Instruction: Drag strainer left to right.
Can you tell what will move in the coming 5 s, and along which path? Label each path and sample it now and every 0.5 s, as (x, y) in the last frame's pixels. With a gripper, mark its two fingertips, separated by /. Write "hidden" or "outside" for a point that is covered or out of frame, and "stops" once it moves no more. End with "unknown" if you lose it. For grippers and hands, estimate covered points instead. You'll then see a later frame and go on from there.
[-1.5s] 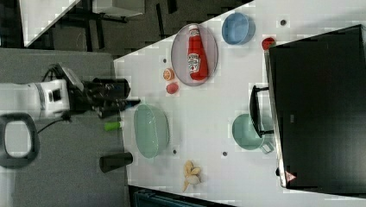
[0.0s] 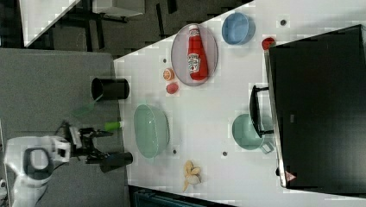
green oval strainer: (152, 131) (152, 131) (152, 131) (152, 131) (153, 131) (161, 127) (170, 123) (179, 119) (193, 118) (202, 119) (204, 120)
black robot gripper: (113, 134)/(118, 154) (128, 127)/(132, 147) (137, 124)/(141, 145) (146, 121)/(150, 143) (155, 118)/(158, 141) (165, 113)/(168, 137) (175, 108)/(177, 132) (185, 103)/(187, 129) (201, 102)/(203, 129) (213, 103)/(212, 130) (193, 100)/(197, 124)

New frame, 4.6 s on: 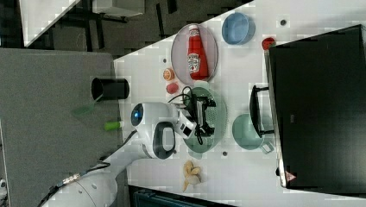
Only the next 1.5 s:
black robot gripper: (216, 104)/(214, 131) (184, 99)/(190, 121) (149, 85)/(161, 104) (126, 71)/(142, 89)

